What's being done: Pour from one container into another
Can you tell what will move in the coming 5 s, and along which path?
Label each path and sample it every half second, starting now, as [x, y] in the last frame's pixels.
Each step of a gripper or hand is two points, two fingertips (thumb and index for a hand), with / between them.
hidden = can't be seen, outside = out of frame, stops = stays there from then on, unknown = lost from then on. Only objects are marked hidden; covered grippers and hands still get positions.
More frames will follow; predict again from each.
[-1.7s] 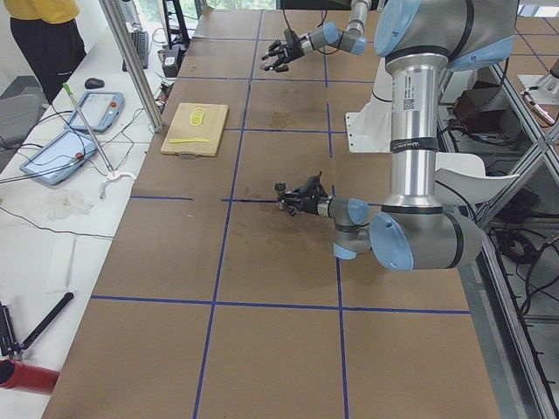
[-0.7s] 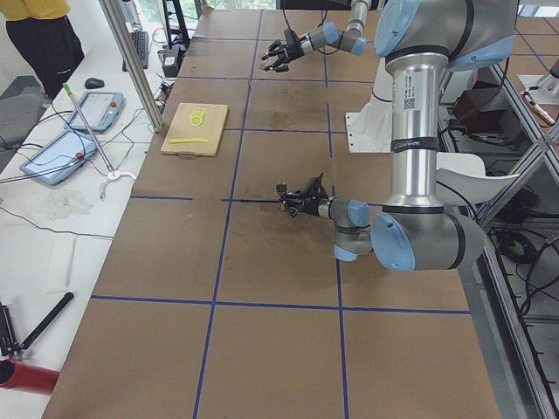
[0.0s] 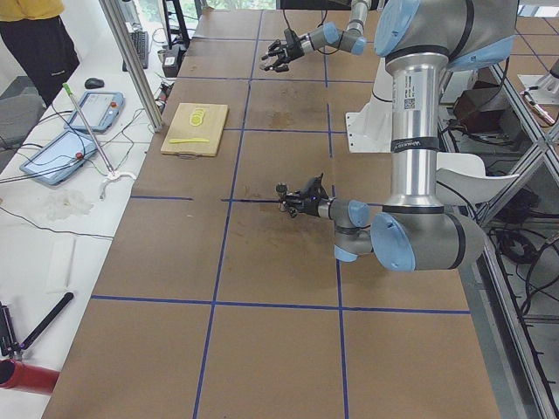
human hand on the left: outside outside outside outside outside outside outside [90, 44]/[89, 51] [91, 55]/[91, 61] [78, 44]/[77, 50] [65, 33]/[64, 39]
human hand on the right: outside outside outside outside outside outside outside [84, 20]/[88, 23] [97, 40]/[104, 39] [85, 32]/[91, 33] [72, 23]/[78, 27]
robot's left gripper: [279, 200]/[282, 196] [279, 201]/[282, 197] [278, 204]/[285, 194] [277, 205]/[289, 189] [274, 199]/[286, 182] [269, 186]/[283, 169] [246, 191]/[264, 179] [210, 222]/[232, 217] [169, 252]/[198, 247] [170, 292]/[199, 277] [220, 329]/[239, 300]

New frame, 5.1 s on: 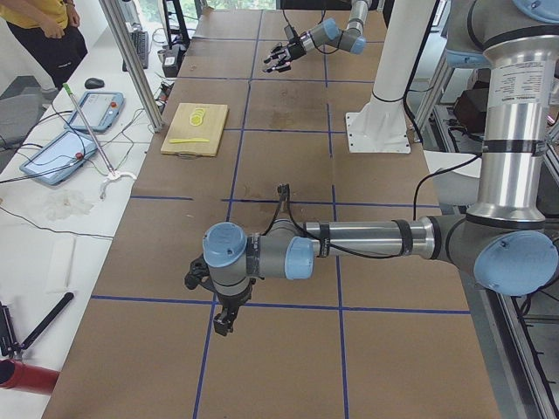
clear glass cup: [270, 64] [273, 65] [275, 67] [278, 68] [280, 69] [282, 70] stops
human hand on the left: [62, 31]/[61, 37] [58, 47]/[57, 53] [54, 63]/[52, 69] [49, 78]/[48, 85] [54, 78]/[54, 85] [60, 76]/[62, 83] [65, 73]/[70, 80] [63, 73]/[69, 80] [62, 73]/[69, 80] [69, 68]/[76, 75] [76, 63]/[82, 71]
human hand on the right: [70, 22]/[75, 26] [66, 30]/[71, 34] [62, 38]/[67, 42] [58, 46]/[63, 51] [59, 47]/[64, 51] [61, 47]/[66, 51] [62, 47]/[67, 51] [62, 45]/[67, 50] [61, 43]/[66, 48] [75, 39]/[85, 42] [86, 37]/[101, 37]
robot's left gripper: [229, 329]/[247, 299] [248, 325]/[258, 293] [243, 317]/[249, 284] [239, 313]/[246, 281] [239, 313]/[246, 281] [239, 313]/[246, 281] [237, 311]/[244, 279] [235, 310]/[243, 278] [233, 309]/[241, 277] stops
robot's right gripper: [265, 70]/[262, 63] [269, 69]/[267, 62] [270, 69]/[269, 64] [272, 72]/[272, 67] [279, 74]/[278, 69] [280, 75]/[280, 70] [281, 76]/[280, 71] [281, 76]/[281, 71] [282, 78]/[282, 70] [282, 75]/[282, 66] [279, 64]/[278, 55]

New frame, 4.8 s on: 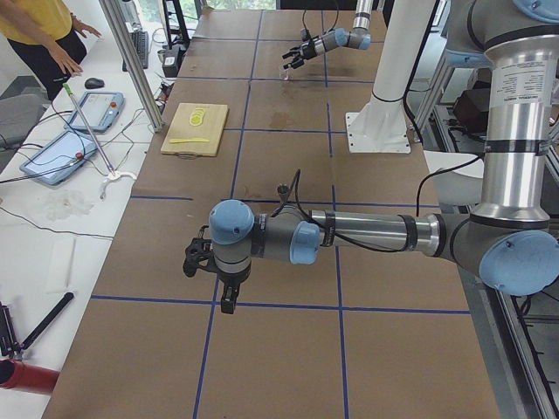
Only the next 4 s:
robot's right gripper: [282, 69]/[281, 59] [270, 58]/[270, 49] [262, 38]/[262, 30] [274, 18]/[272, 9] [288, 16]/[287, 8] stops

